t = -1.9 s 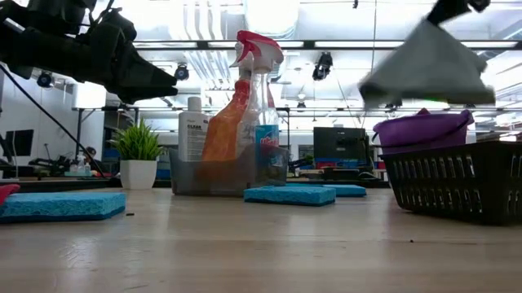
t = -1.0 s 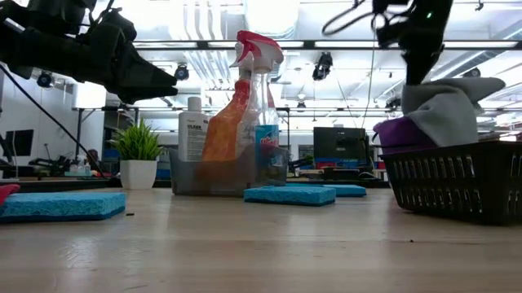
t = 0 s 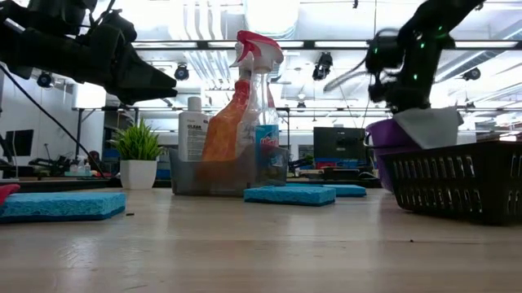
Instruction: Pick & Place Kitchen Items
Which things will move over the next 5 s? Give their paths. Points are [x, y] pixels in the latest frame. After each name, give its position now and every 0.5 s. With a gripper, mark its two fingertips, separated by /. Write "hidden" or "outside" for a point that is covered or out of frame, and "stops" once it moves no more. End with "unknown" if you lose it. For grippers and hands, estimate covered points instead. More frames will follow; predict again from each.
black plastic basket: [462, 182] [462, 182] [462, 182] [462, 182] [462, 182] [465, 168] [467, 153] [461, 170] [460, 183] stops
robot's right gripper: [399, 148]/[399, 148] [398, 138]/[402, 140] [385, 102]/[389, 106] [402, 68]/[394, 72] [428, 126]/[413, 108] [449, 159]/[430, 139] [439, 162]/[427, 138] [425, 138]/[415, 118] [461, 127]/[444, 108] [459, 146]/[445, 122] [447, 139]/[436, 117]

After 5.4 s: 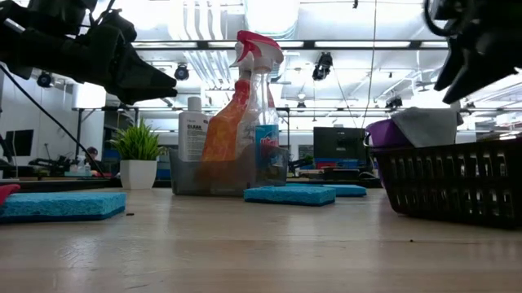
gray cloth: [427, 129] [427, 129] [427, 129] [426, 126] [414, 109] [413, 111] hidden [418, 138] stops
robot's left gripper: [177, 93]/[176, 85] [177, 93]/[176, 85] [177, 93]/[176, 85] [177, 93]/[176, 85] [177, 93]/[176, 85] [177, 93]/[176, 85] [177, 94]/[176, 85] [177, 94]/[176, 86] [177, 94]/[176, 86] [176, 98]/[173, 88] [112, 100]/[91, 79]
robot's right gripper: [444, 102]/[437, 90] [444, 110]/[438, 101] [437, 119]/[430, 109] [430, 109]/[429, 109] [413, 84]/[413, 84] [413, 79]/[413, 79] [412, 123]/[412, 123] [412, 134]/[412, 134] [404, 118]/[407, 115] [340, 53]/[344, 64] [314, 21]/[311, 39]

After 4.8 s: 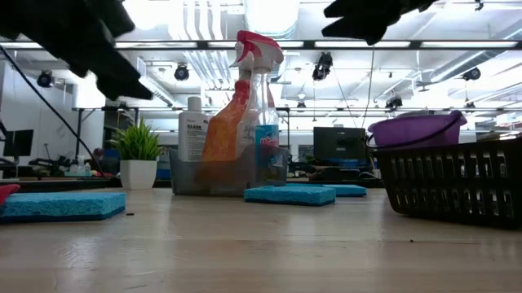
red cloth: [5, 194] [5, 194] [5, 194] [5, 198] [60, 157] [129, 103] [197, 50] [211, 43] [212, 47] [212, 52] [207, 61]
robot's left gripper: [154, 97]/[142, 82] [23, 126]/outside outside outside outside [82, 44]/[82, 44] [182, 7]/[182, 7] [201, 15]/[201, 15] [203, 15]/[203, 15] [201, 18]/[201, 18] [167, 42]/[161, 38]
robot's right gripper: [323, 17]/[322, 35] [296, 35]/[293, 48] [300, 6]/[296, 23] [303, 7]/[298, 22] outside/[296, 11] outside/[284, 23] [258, 34]/[257, 48] [248, 65]/[258, 65] [233, 67]/[249, 61] [235, 58]/[235, 58] [236, 55]/[236, 55]

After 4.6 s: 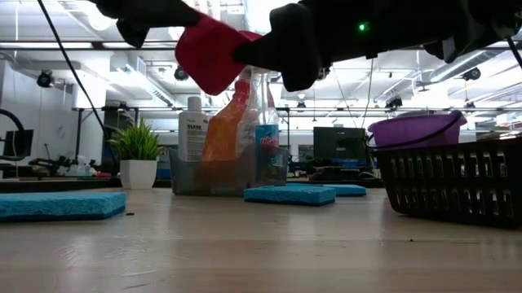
red cloth: [212, 53] [206, 63] [201, 74] [273, 63] [346, 53] [382, 84] hidden hidden hidden hidden hidden
robot's left gripper: [199, 20]/[199, 20] [163, 45]/[156, 40] [130, 72]/[122, 66] [128, 80]/[121, 76] [128, 80]/[121, 76] [128, 81]/[121, 77] stops
robot's right gripper: [236, 58]/[236, 58] [234, 53]/[234, 53] [229, 54]/[229, 54] outside [355, 46]/[355, 46] [401, 71]/[401, 71] [419, 123]/[419, 123] [425, 150]/[425, 149] [413, 132]/[415, 131] [402, 114]/[409, 112] [356, 66]/[360, 75]

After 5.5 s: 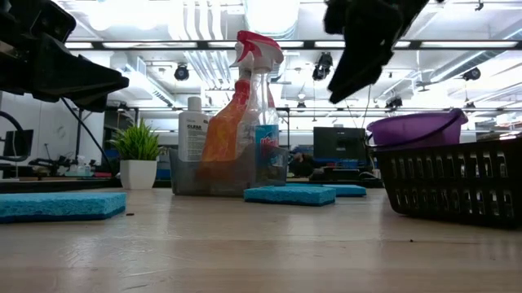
blue sponge: [290, 195] [290, 195] [291, 195] [292, 194] [292, 194] [292, 195] [293, 195] [294, 195] [300, 195] [303, 156] [344, 153]
robot's right gripper: [330, 92]/[332, 103] [305, 152]/[311, 157] [302, 196]/[310, 193] [307, 193]/[313, 189] [314, 179]/[316, 179] [319, 185]/[321, 186] [313, 173]/[318, 174] [320, 192]/[323, 189] [328, 198]/[328, 198] [328, 165]/[328, 165] [392, 93]/[392, 93]

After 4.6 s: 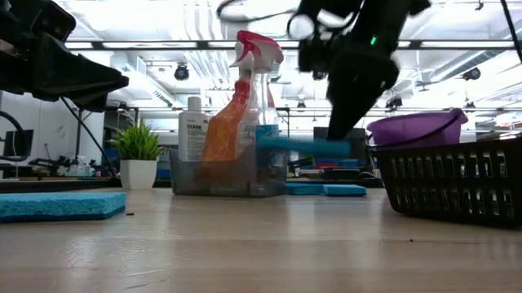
blue sponge: [303, 148] [355, 154] [406, 161] [457, 167] [450, 168] [446, 179] [445, 197] stops
robot's left gripper: [127, 84]/[120, 80] [127, 84]/[120, 80] [127, 83]/[120, 79] [127, 83]/[120, 79] [128, 83]/[121, 79] [128, 83]/[121, 79] [127, 84]/[121, 79] [96, 123]/[80, 114] [50, 160]/[20, 151] [40, 226]/[9, 231] [21, 209]/[20, 209]
robot's right gripper: [330, 148]/[330, 148] [414, 83]/[414, 83] [475, 116]/[475, 116] [479, 158]/[479, 157] [479, 159]/[479, 159] [486, 161]/[458, 156] [429, 110]/[392, 112] [355, 40]/[329, 54] [357, 66]/[335, 76] [360, 72]/[339, 79] [360, 70]/[340, 76]

